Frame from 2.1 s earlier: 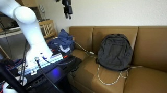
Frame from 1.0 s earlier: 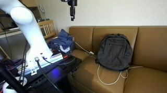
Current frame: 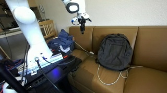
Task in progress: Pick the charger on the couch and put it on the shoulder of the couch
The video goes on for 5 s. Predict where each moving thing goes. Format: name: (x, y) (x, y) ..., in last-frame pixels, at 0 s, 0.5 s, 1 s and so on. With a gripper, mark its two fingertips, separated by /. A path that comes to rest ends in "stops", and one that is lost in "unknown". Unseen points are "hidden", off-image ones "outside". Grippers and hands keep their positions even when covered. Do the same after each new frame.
gripper: (83, 33)/(84, 30) (83, 36)/(84, 33) (82, 42)/(84, 38) (85, 47)/(87, 43) (85, 47)/(87, 43) (87, 51)/(90, 47) (86, 53)/(89, 50) (86, 55)/(88, 52) (85, 56)/(87, 52) (87, 56)/(89, 53) (88, 55)/(89, 54)

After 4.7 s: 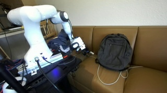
gripper: (87, 56)/(89, 53) (88, 56)/(88, 55) (87, 57)/(88, 54) (84, 57)/(87, 54) (85, 57)/(88, 54) (85, 56)/(88, 54) (85, 56)/(89, 54) (87, 56)/(91, 54) (89, 55)/(93, 52) (89, 54)/(93, 51) (89, 55)/(93, 52)

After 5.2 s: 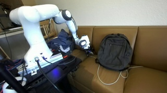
white charger with cable: (99, 65) (99, 65) (99, 65) (99, 65) (99, 65) (99, 64) (96, 60) (94, 57) (92, 54) (86, 49) (80, 47)
gripper: (89, 56)/(93, 53) (88, 57)/(93, 55) (89, 58)/(95, 57) (91, 58)/(95, 58) (94, 58)/(94, 58) (93, 56)/(94, 56) (90, 46)/(90, 46) (89, 43)/(89, 43) (80, 36)/(80, 36) (75, 26)/(75, 26) (72, 26)/(72, 25)

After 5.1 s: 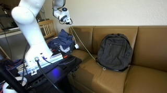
white charger with cable: (79, 46) (75, 43) (70, 40) (67, 35) (64, 33) (62, 31) (59, 29) (57, 28) (57, 28) (62, 31) (65, 30)
gripper: (69, 24)/(69, 23) (58, 11)/(58, 11) (57, 9)/(57, 9) (48, 2)/(48, 1) outside outside outside outside outside (65, 4)/(65, 3) (62, 2)/(62, 2)

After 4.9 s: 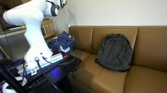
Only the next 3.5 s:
white charger with cable: (65, 30) (63, 27) (62, 29) (64, 33) (65, 35) (65, 37) (66, 39) (67, 39)
gripper: (64, 3)/(64, 3) outside (60, 3)/(60, 3) (62, 11)/(62, 11) (64, 14)/(64, 14) (69, 25)/(69, 25) (69, 31)/(69, 31) (68, 31)/(70, 31)

